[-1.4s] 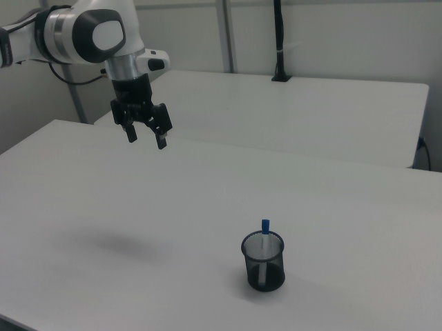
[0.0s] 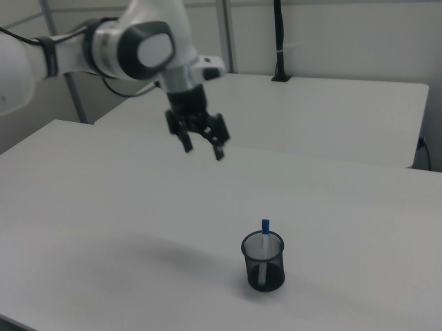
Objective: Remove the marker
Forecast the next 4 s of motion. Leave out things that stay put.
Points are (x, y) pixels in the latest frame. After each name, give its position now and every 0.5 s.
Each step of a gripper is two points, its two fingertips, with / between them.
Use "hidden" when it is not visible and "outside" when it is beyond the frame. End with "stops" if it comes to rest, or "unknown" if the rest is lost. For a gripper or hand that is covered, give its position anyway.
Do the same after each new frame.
white marker with blue cap: (264, 252) (264, 252) (264, 249) (266, 239) (267, 229) (249, 231) (217, 242) (203, 251) (204, 259)
gripper: (220, 158)/(192, 151) (274, 202)/(241, 197) (278, 227)/(259, 224) (274, 229)/(267, 227) (281, 211)/(274, 210) (257, 190)/(249, 189) (218, 211)/(211, 209) (218, 227)/(210, 224) (213, 201)/(186, 194)

